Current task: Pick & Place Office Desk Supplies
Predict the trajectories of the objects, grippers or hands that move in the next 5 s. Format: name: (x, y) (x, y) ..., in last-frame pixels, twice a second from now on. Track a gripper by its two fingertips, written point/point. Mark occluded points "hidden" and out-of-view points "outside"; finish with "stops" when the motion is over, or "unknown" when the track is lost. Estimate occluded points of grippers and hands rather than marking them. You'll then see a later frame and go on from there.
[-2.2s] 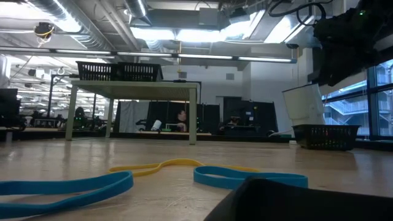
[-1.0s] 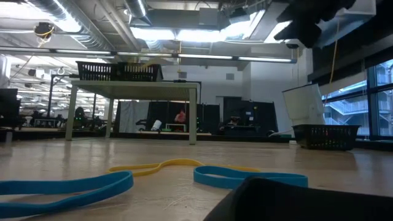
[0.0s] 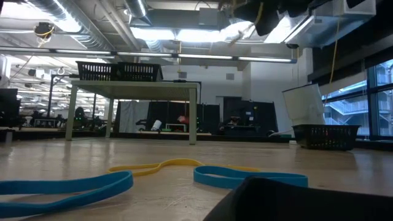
yellow rubber band: (244, 28) (242, 29) (252, 43) (276, 58) (291, 77) (298, 103) (312, 109) (326, 103) (331, 102) (331, 105) (330, 109)
robot's right gripper: outside/(236, 16) (244, 4)/(239, 12) (236, 17)/(236, 17) (250, 31)/(250, 31) (290, 80)/(290, 80) (293, 82)/(293, 82) (325, 95)/(325, 95) (333, 95)/(333, 95) (331, 94)/(332, 94) (325, 93)/(326, 93) (323, 94)/(324, 94)

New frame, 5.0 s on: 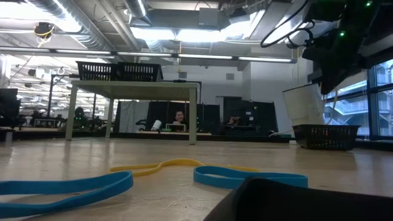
yellow rubber band: (330, 109) (326, 121) (321, 134) stops
robot's left gripper: outside outside outside outside (165, 33)/(163, 32) (147, 53)/(142, 54) (151, 52)/(147, 53) (155, 50)/(151, 51) stops
robot's right gripper: (323, 94)/(324, 94) (322, 94)/(322, 94) (316, 93)/(320, 94) (312, 92)/(322, 94) (305, 58)/(305, 73) outside/(389, 87) outside/(391, 140) outside outside (303, 28)/(302, 29) outside

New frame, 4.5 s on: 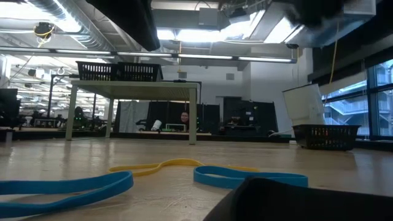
black elastic band: hidden hidden hidden (308, 85) (324, 108) (323, 112) (323, 132) hidden hidden hidden hidden
robot's left gripper: (157, 49)/(153, 50) (157, 49)/(154, 50) (160, 47)/(157, 48) (160, 47)/(158, 48) (160, 47)/(158, 48) (160, 47)/(158, 48) (157, 49)/(154, 49) (135, 62)/(127, 59) (161, 102)/(144, 105) (194, 158)/(185, 165) (191, 166)/(185, 171)
robot's right gripper: (303, 28)/(302, 29) outside outside (311, 93)/(311, 92) (324, 114)/(324, 114) (321, 118)/(322, 116) (320, 121)/(324, 113) (314, 116)/(316, 109) (298, 90)/(301, 89) (292, 83)/(293, 85) (292, 83)/(293, 85)

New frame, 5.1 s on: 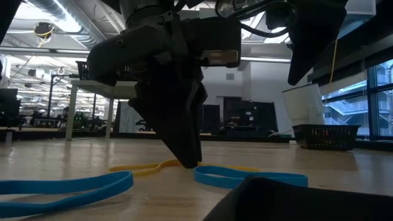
yellow rubber band: (181, 168) (182, 157) (183, 140) (193, 21) hidden hidden hidden hidden hidden hidden hidden
robot's left gripper: (186, 172)/(181, 178) (184, 176)/(184, 176) (195, 126)/(195, 126) (200, 18)/(200, 18) outside outside outside outside stops
robot's right gripper: (292, 83)/(293, 85) (291, 83)/(292, 84) (280, 77)/(283, 82) (250, 59)/(255, 66) outside outside outside outside outside outside outside

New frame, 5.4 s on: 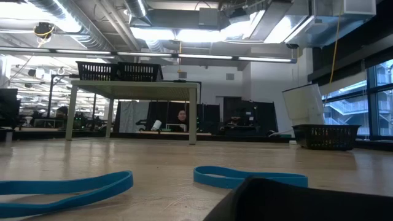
yellow rubber band: hidden hidden hidden hidden (269, 56) (285, 80) (313, 118) (324, 135) stops
robot's left gripper: outside outside outside outside outside outside outside outside outside (138, 30)/(131, 24) (133, 29)/(125, 23)
robot's right gripper: outside outside outside outside (240, 17)/(240, 17) (296, 61)/(296, 61) (321, 90)/(321, 90) (326, 98)/(330, 95) (328, 103)/(335, 100) (359, 76)/(363, 87) outside

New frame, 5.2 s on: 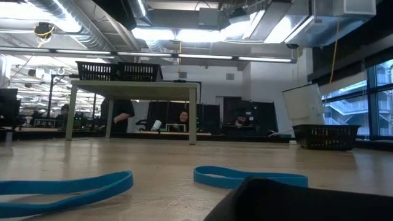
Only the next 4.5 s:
yellow rubber band: hidden hidden hidden hidden hidden hidden (230, 14) (248, 22) (271, 33) (289, 42)
robot's left gripper: (133, 29)/(125, 23) (133, 29)/(125, 23) (133, 29)/(125, 23) (133, 29)/(125, 22) (134, 29)/(126, 23) (137, 28)/(130, 23) (146, 25)/(142, 22) (154, 20)/(151, 20) (158, 20)/(155, 21) (160, 18)/(159, 18)
robot's right gripper: outside outside outside outside outside outside outside outside (267, 8)/(267, 8) (291, 28)/(292, 28)

